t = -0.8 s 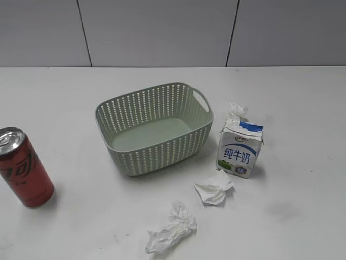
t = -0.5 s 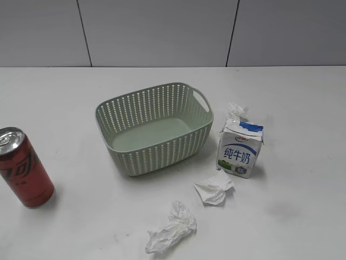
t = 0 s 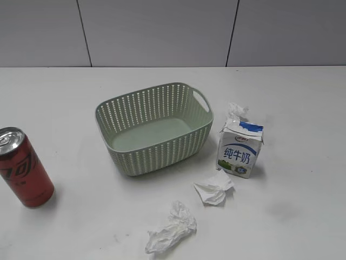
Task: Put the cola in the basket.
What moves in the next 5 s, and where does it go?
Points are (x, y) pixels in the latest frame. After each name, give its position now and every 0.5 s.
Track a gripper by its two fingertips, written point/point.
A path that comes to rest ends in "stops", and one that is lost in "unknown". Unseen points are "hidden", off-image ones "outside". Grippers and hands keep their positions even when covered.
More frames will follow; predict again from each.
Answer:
red cola can: (24, 167) (24, 167) (24, 168) (25, 168) (25, 168) (25, 168) (25, 168) (48, 108) (70, 49) (137, 84) (147, 110)
robot's left gripper: outside outside outside outside/(2, 137) outside/(18, 159) outside/(26, 163) outside/(25, 164) outside/(15, 110) (32, 11)/(62, 18) (129, 61)/(153, 72) (137, 89)/(158, 100)

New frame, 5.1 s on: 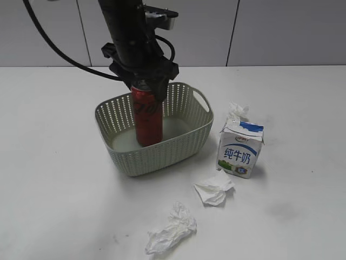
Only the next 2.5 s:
red cola can: (148, 113) (151, 113) (154, 113) stops
robot's left gripper: (138, 90)/(160, 100) (138, 71)/(167, 81) (46, 14)/(77, 19) outside outside outside

